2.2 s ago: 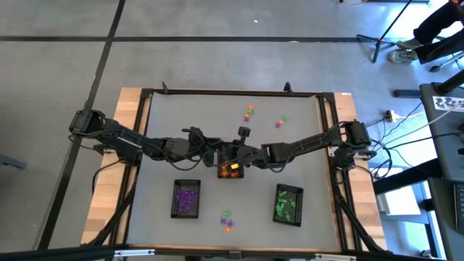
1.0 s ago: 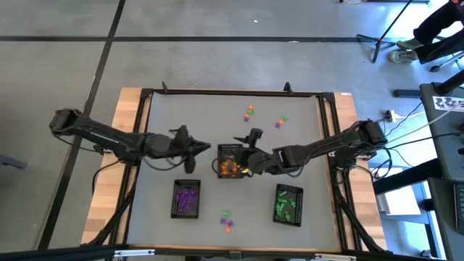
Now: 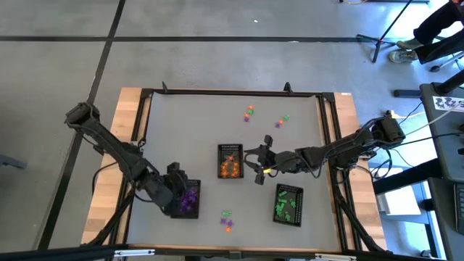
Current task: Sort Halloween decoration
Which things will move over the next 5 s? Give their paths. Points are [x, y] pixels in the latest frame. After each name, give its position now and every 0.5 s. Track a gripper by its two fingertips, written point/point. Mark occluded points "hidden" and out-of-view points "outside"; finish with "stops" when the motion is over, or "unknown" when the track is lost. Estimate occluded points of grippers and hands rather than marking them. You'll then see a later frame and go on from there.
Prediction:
green toy skull: [286, 118] [286, 118] [286, 118] [286, 118] hidden hidden hidden hidden hidden [285, 139] hidden
robot's left gripper: [190, 192]/[190, 192] [191, 189]/[191, 196] [198, 170]/[198, 177] [196, 145]/[197, 152] [194, 131]/[196, 136] stops
robot's right gripper: [242, 160]/[244, 152] [242, 160]/[244, 152] [242, 160]/[244, 152] [244, 154]/[247, 146] [259, 123]/[264, 117] [277, 119]/[283, 116] [283, 118]/[289, 116] [282, 117]/[287, 115] [287, 117]/[288, 117] [278, 129]/[278, 129] [280, 141]/[283, 138]

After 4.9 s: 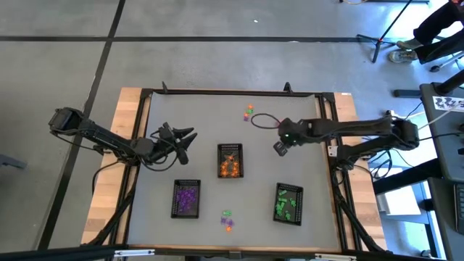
robot's right gripper: [281, 139]/[282, 138] [282, 138]/[289, 133] [281, 141]/[286, 138] [284, 139]/[284, 139] [276, 143]/[276, 143] [284, 194]/[284, 194] [278, 189]/[282, 180] [274, 132]/[281, 125] [275, 125]/[280, 121] [276, 126]/[278, 125] [273, 127]/[273, 127]

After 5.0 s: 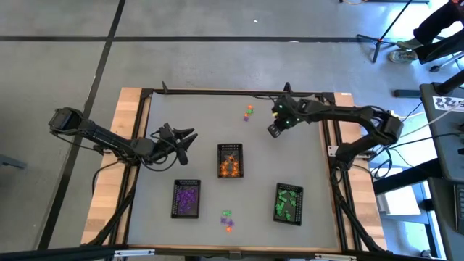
robot's right gripper: [273, 127]/[273, 127] [265, 129]/[266, 129] [274, 123]/[278, 120] [275, 126]/[277, 125] [277, 124]/[277, 124] [250, 137]/[250, 137] [229, 148]/[230, 147] [237, 145]/[240, 137] [254, 132]/[259, 126] [267, 127]/[272, 122] [269, 130]/[272, 127]

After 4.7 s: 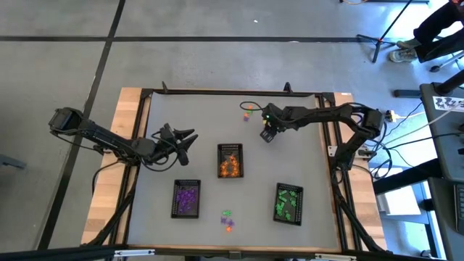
purple toy spider: hidden hidden hidden [241, 133] [230, 137] [217, 140] [210, 143] [210, 143] [210, 143] [207, 149] [204, 156]
robot's left gripper: [195, 131]/[198, 135] [195, 131]/[198, 135] [195, 131]/[198, 135] [195, 131]/[198, 135] [200, 140]/[200, 144] [200, 141]/[201, 146] [206, 142]/[207, 146] [211, 142]/[212, 146] [212, 142]/[212, 143] [212, 144]/[212, 144] [204, 156]/[204, 156]
robot's right gripper: [268, 129]/[273, 124] [269, 129]/[270, 129] [269, 130]/[269, 130] [251, 135]/[251, 135] [225, 138]/[225, 138] [213, 142]/[213, 142] [213, 143]/[213, 143] [214, 143]/[214, 143] [214, 143]/[214, 143] [217, 152]/[218, 145] [248, 150]/[251, 142]

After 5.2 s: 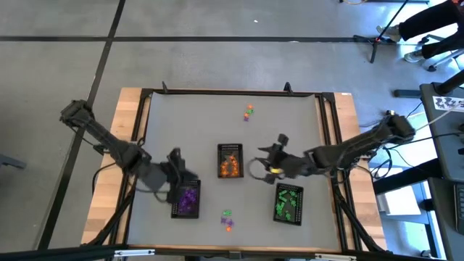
purple toy spider: [197, 178] hidden [190, 193] stops
robot's left gripper: [198, 176]/[198, 176] [190, 201]/[190, 202] [192, 192]/[193, 201] [198, 169]/[200, 179] [197, 146]/[198, 153] [195, 139]/[196, 145] stops
robot's right gripper: [255, 157]/[257, 149] [258, 157]/[260, 149] [257, 159]/[260, 151] [255, 156]/[258, 148] [254, 134]/[258, 128] [256, 130]/[259, 124] [252, 116]/[256, 111] [246, 111]/[249, 106] [248, 112]/[251, 107] [252, 115]/[254, 111] [255, 115]/[255, 114]

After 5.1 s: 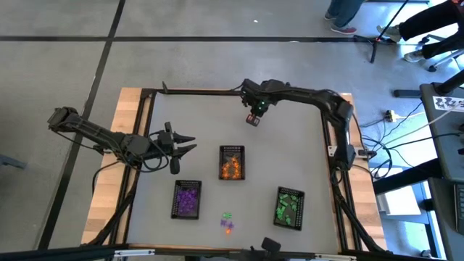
robot's right gripper: [256, 113]/[256, 112] [268, 138]/[269, 137] [285, 195]/[285, 194] [284, 205]/[285, 200] [271, 183]/[274, 173] [255, 128]/[259, 121] [256, 104]/[260, 101] [252, 106]/[256, 103] [254, 112]/[257, 110] [259, 113]/[259, 113] [253, 133]/[253, 133]

